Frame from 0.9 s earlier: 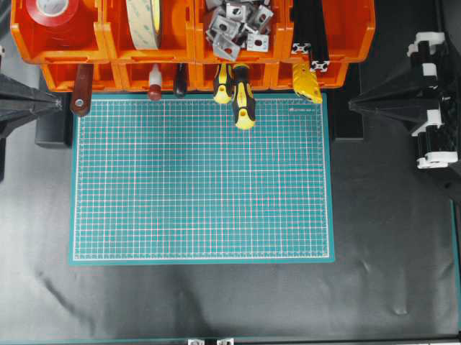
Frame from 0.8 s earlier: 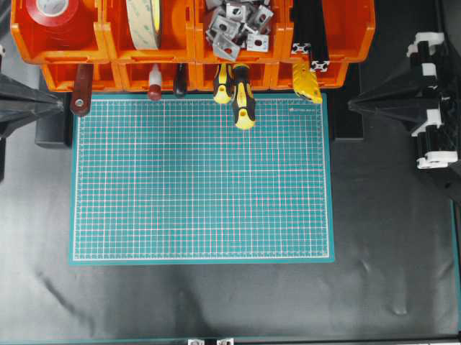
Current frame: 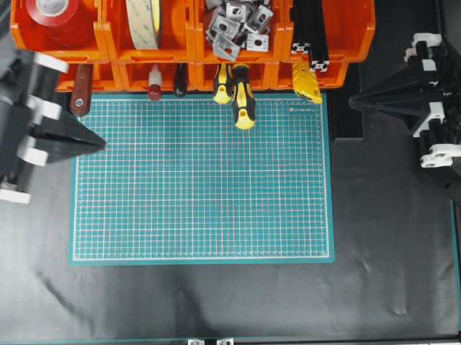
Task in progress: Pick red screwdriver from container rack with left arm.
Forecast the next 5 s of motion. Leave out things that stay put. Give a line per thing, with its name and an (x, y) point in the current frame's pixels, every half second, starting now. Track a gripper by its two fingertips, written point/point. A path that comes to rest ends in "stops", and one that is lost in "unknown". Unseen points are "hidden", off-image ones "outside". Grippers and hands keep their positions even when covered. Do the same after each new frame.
red and white screwdriver: (156, 59) (156, 59) (156, 59) (156, 59) (156, 59) (154, 60) (151, 63) (164, 85) (162, 135) (179, 195) (213, 183)
robot's left gripper: (108, 141)/(106, 146) (147, 118)/(146, 123) (146, 119)/(146, 123) (150, 101)/(148, 135) (159, 73)/(156, 121) (161, 76)/(158, 117) (159, 88)/(158, 107) (170, 113)/(168, 131) (158, 181)/(155, 200) (180, 255)/(174, 270) (214, 224)/(205, 236)
robot's right gripper: (359, 106)/(358, 97) (358, 104)/(357, 95) (359, 109)/(358, 100) (370, 120)/(369, 112) (373, 131)/(372, 122) stops

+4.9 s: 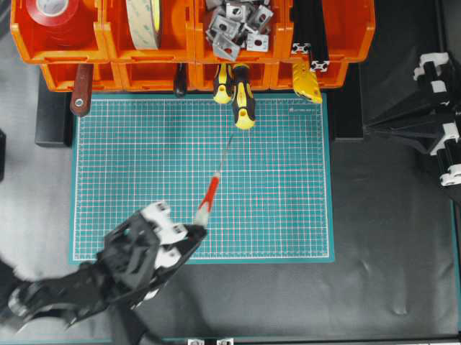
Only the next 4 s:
red and white screwdriver: (212, 187) (217, 170) (216, 165) (201, 184) (196, 190) stops
robot's left gripper: (207, 231)/(199, 243) (213, 208)/(204, 219) (213, 204)/(204, 215) (219, 190)/(199, 227) (198, 175)/(195, 227) (128, 151)/(135, 213) (33, 91)/(32, 154) (15, 69)/(16, 133) (15, 67)/(18, 130)
robot's right gripper: (374, 133)/(372, 124) (374, 133)/(372, 124) (372, 126)/(371, 118) (372, 125)/(371, 117) (372, 125)/(371, 117) (374, 125)/(372, 116) (378, 123)/(376, 114) (380, 122)/(378, 114) (386, 120)/(384, 111)

